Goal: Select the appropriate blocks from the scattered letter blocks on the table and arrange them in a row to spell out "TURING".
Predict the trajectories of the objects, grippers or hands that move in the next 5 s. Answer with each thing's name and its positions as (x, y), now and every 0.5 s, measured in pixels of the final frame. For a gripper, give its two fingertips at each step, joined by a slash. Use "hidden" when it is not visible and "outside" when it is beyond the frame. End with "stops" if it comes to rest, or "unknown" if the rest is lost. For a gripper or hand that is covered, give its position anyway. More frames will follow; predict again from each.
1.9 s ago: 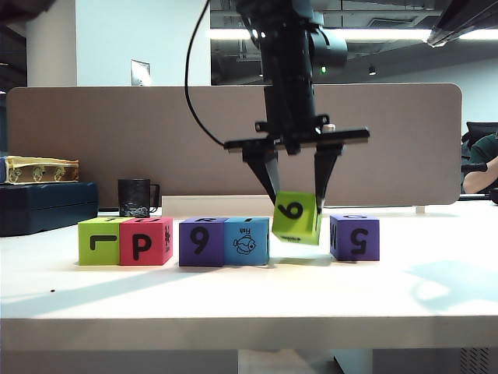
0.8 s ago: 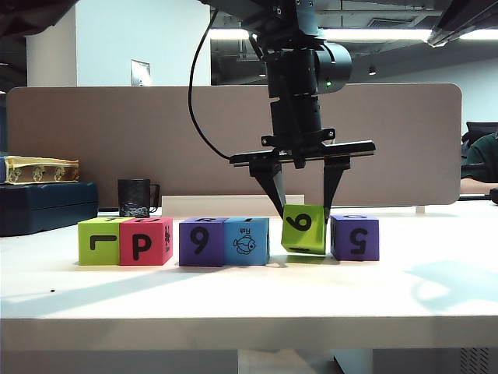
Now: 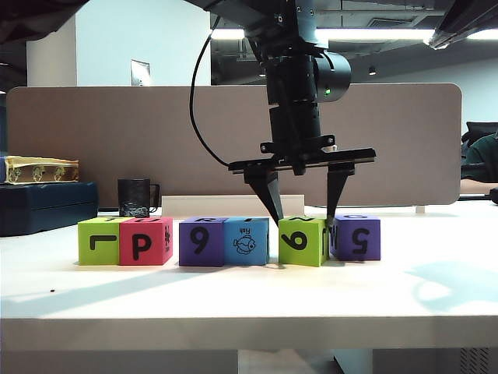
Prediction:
green block with 6 and N: (303, 242) (302, 241) (301, 241) (301, 241) (301, 241) (301, 241) (301, 241) (297, 241) (288, 242) (288, 242) (276, 242)
purple block with 5 and G: (356, 238) (356, 238) (356, 238) (356, 238) (356, 238) (356, 238) (356, 238) (347, 238) (331, 239) (331, 239) (318, 239)
blue block with fish and I: (247, 242) (247, 242) (247, 242) (247, 242) (247, 242) (247, 242) (247, 242) (246, 242) (246, 242) (246, 242) (234, 242)
purple block with 9 and R: (203, 242) (203, 242) (203, 242) (203, 242) (203, 242) (203, 242) (203, 242) (203, 242) (203, 242) (203, 242) (191, 242)
robot's left gripper: (283, 232)/(329, 231) (273, 203)/(317, 200) (266, 150)/(302, 145) (266, 80)/(271, 79) (276, 22)/(279, 20) outside outside stops
robot's right gripper: (433, 44)/(433, 44) (433, 45)/(433, 45) (440, 71)/(440, 71) (423, 124)/(423, 124) (410, 151)/(410, 151) (401, 188)/(401, 188) (393, 220)/(393, 220) (357, 220)/(357, 220) (360, 229)/(360, 229) (362, 237)/(362, 237) (343, 232)/(343, 232)

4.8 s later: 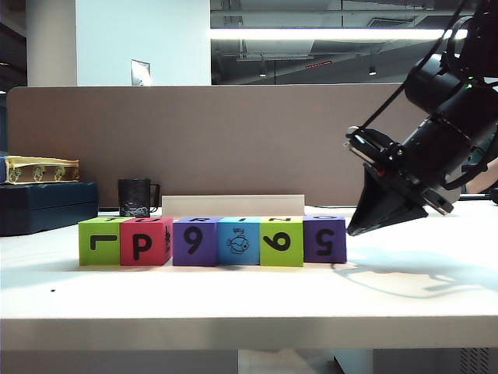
green block with 6 and N: (282, 242) (264, 242) stops
purple block with 5 and G: (324, 239) (308, 238) (314, 239) (314, 239) (314, 239) (310, 241) stops
blue block with fish and I: (240, 242) (222, 242) stops
purple block with 9 and R: (197, 242) (180, 242) stops
robot's left gripper: outside outside outside (258, 1)/(260, 0) outside stops
robot's right gripper: (351, 234)/(351, 234) (334, 230)/(334, 230) (344, 218)/(344, 218) (332, 199)/(332, 199) (325, 214)/(325, 214) (314, 219)/(314, 219) (318, 215)/(318, 215) (337, 208)/(337, 208) (349, 226)/(349, 226) (339, 218)/(339, 218) (338, 232)/(338, 232)

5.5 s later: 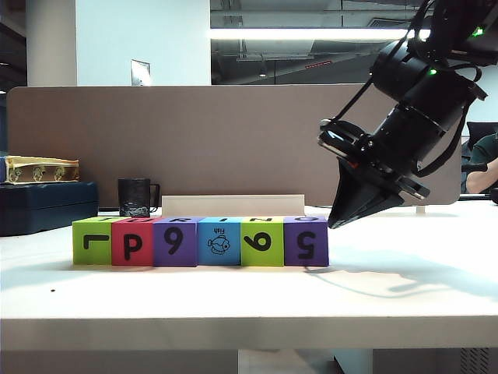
robot's left gripper: outside outside outside (188, 25)/(190, 24) (161, 102)/(163, 102) (161, 106)/(163, 106) (169, 104)/(171, 104) (189, 96)/(192, 95) (170, 37)/(173, 37) (125, 15)/(127, 16) outside
robot's right gripper: (330, 227)/(330, 227) (335, 215)/(335, 215) (334, 149)/(334, 149) (324, 74)/(324, 74) (331, 65)/(331, 65) stops

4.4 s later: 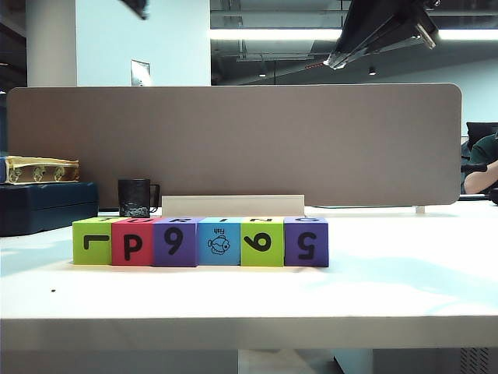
robot's left gripper: (137, 16)/(139, 16) (10, 34)/(13, 34) outside outside outside outside stops
robot's right gripper: (332, 66)/(332, 66) (332, 66)/(332, 66) (332, 66)/(332, 66) (332, 66)/(332, 66) (332, 66)/(332, 66) (332, 66)/(332, 66) (332, 66)/(332, 66) (332, 66)/(332, 66) (341, 74)/(341, 74) (352, 51)/(352, 51) (401, 52)/(401, 52)

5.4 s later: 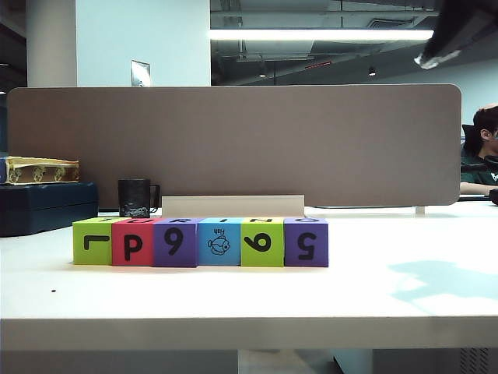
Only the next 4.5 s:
robot's right gripper: (425, 64)/(425, 64) (458, 63)/(458, 63) (496, 79)/(496, 79) outside outside outside outside outside outside outside

